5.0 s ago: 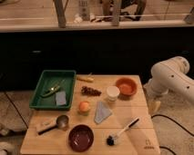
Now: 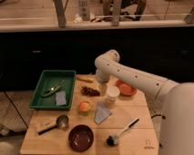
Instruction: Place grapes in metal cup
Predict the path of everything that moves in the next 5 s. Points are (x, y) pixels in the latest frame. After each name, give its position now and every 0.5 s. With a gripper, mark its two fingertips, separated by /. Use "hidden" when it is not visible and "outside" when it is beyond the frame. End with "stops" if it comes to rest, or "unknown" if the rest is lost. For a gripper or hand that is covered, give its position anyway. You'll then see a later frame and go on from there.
robot's right gripper: (102, 96)/(96, 79) (100, 96)/(93, 81) (97, 97)/(91, 82) (96, 99)/(91, 84) (95, 100)/(91, 84) (95, 100)/(91, 85) (95, 101)/(92, 86) (96, 101)/(92, 86) (96, 101)/(93, 87) stops

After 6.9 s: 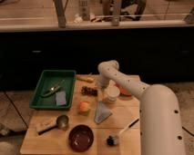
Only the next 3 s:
robot's right gripper: (99, 101)/(96, 87) (98, 101)/(95, 86) (95, 100)/(92, 86) (93, 96)/(91, 90) (92, 94)/(92, 93) stops

